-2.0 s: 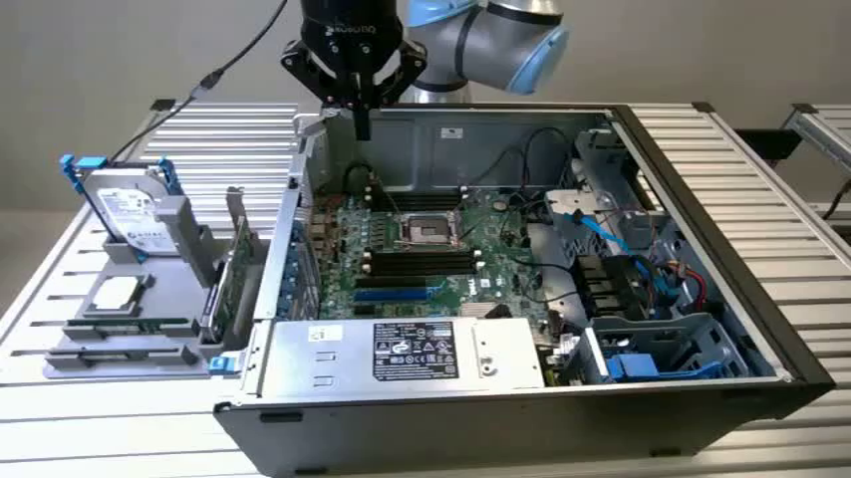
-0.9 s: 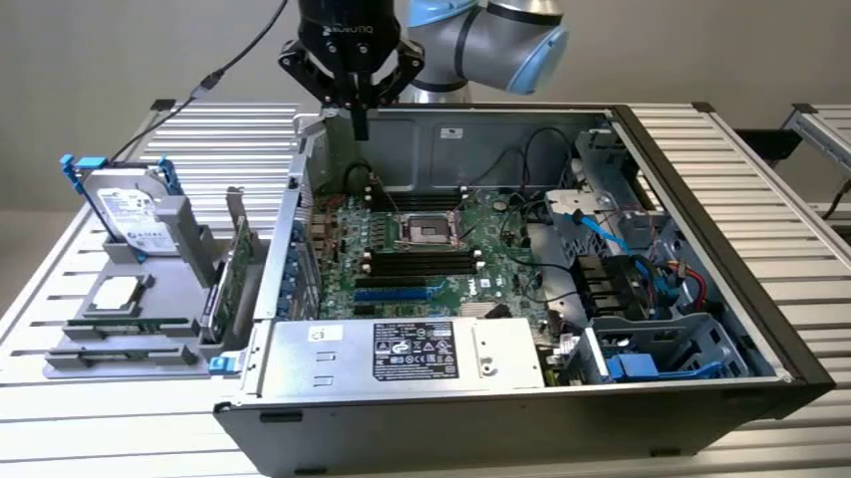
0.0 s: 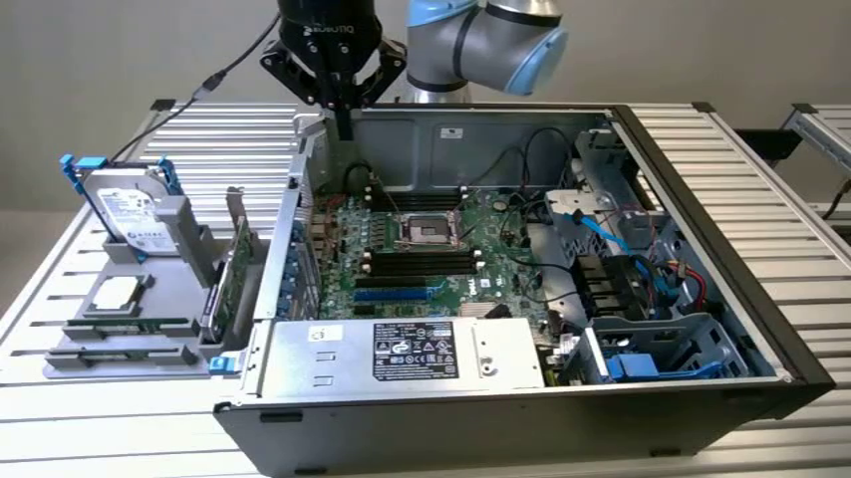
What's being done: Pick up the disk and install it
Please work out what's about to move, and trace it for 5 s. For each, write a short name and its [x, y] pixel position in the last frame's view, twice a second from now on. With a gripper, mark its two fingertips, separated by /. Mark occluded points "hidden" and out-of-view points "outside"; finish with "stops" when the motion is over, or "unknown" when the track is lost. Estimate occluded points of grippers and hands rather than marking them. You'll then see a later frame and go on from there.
gripper: [346, 137]/[345, 137] [327, 136]/[327, 136] [308, 136]/[307, 136] [287, 136]/[286, 136] [264, 136]/[263, 136] [243, 136]/[242, 136] [222, 135]/[222, 135] [204, 133]/[203, 133] [186, 131]/[185, 131] [167, 128]/[166, 128] [148, 126]/[148, 126]

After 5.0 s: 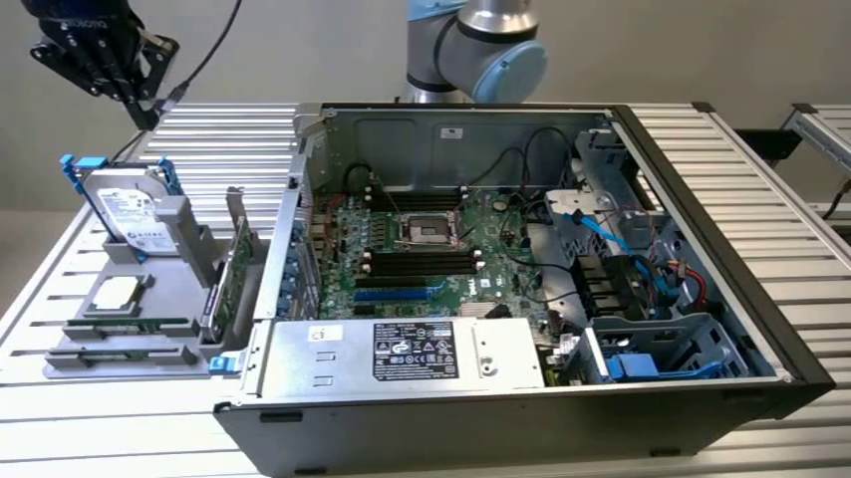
gripper: [148, 126]/[148, 126] [132, 126]/[131, 126] [115, 125]/[114, 125] [98, 125]/[98, 125] [85, 124]/[84, 124] stops

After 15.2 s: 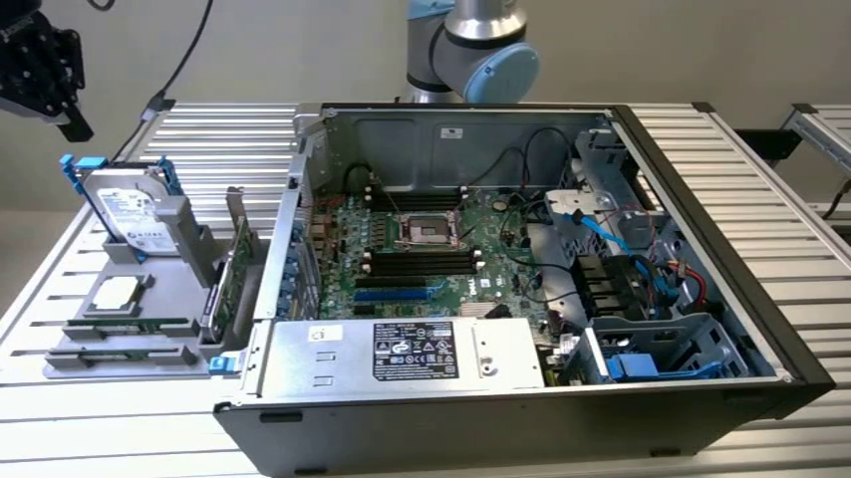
gripper: [81, 139]/[82, 139] [79, 138]/[79, 138] [78, 139]/[79, 138] [73, 144]/[84, 133] [68, 152]/[88, 131] [67, 159]/[87, 138] [71, 165]/[90, 144] [74, 168]/[92, 147] stops

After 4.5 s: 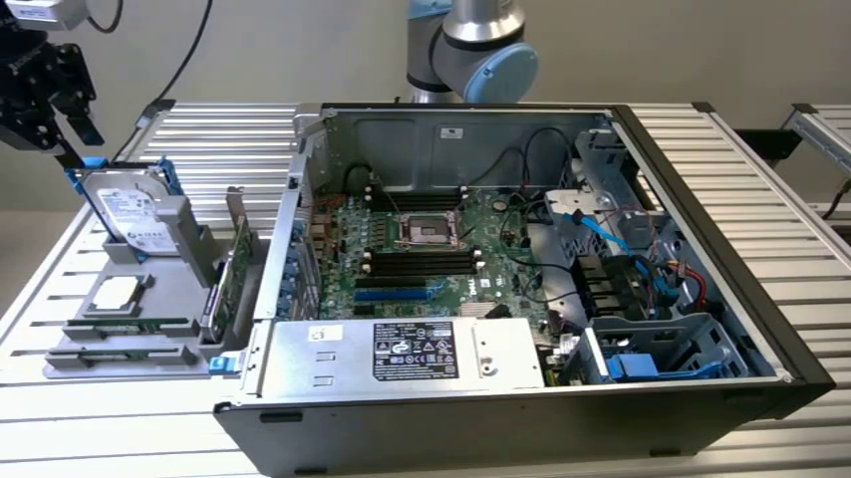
gripper: [76, 167]/[93, 145] [77, 169]/[95, 148] [79, 172]/[95, 150] [82, 175]/[96, 154] [85, 179]/[99, 157] [88, 184]/[102, 162] [91, 188]/[104, 166] [94, 192]/[107, 170] [97, 196]/[109, 174] stops

